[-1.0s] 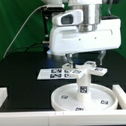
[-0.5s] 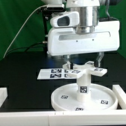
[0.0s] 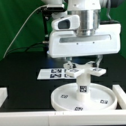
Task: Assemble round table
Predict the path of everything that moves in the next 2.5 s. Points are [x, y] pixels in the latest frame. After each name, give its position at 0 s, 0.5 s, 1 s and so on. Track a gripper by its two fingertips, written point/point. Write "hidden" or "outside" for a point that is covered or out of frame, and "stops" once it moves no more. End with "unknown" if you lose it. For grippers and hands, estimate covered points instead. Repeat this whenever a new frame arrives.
gripper: [75, 70]/[94, 69] [77, 70]/[92, 70] [78, 69]/[91, 71] [81, 69]/[88, 72] [83, 69]/[86, 73] [86, 56]/[93, 59]

